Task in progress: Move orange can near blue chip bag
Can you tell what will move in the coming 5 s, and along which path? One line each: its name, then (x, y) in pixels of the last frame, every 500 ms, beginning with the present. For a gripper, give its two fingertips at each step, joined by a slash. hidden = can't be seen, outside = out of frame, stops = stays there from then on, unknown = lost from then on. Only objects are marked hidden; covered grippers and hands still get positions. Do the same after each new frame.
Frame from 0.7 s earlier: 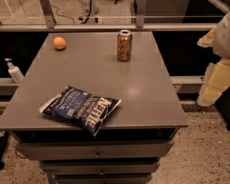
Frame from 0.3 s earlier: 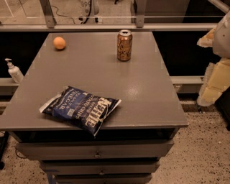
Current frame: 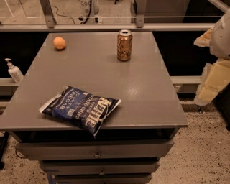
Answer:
orange soda can: (125, 45) (125, 45) (125, 45) (125, 45) (125, 45) (125, 45) (125, 44) (126, 43) (126, 42) (126, 40) (122, 44)
robot gripper with yellow fingers: (198, 103)/(195, 43) (180, 87)/(185, 36) (161, 73)/(173, 34) (143, 64)/(160, 34) (130, 58)/(146, 34) (126, 53)/(137, 35) (122, 49)/(129, 37) (119, 44)/(123, 37) (119, 42)/(123, 35) (120, 41)/(124, 34) (117, 46)/(120, 38)

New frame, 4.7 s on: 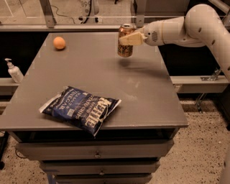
orange soda can: (126, 41) (121, 46) (115, 51) (111, 57) (107, 65) (104, 73) (102, 78) (101, 79) stops
robot gripper with yellow fingers: (120, 41)/(124, 34) (115, 48)/(118, 40) (110, 54)/(112, 45) (105, 61)/(108, 50) (102, 69)/(105, 57) (99, 76)/(102, 65) (97, 83)/(100, 70) (96, 84)/(98, 72) (96, 88)/(99, 70) (98, 92)/(102, 67) (107, 93)/(111, 58)

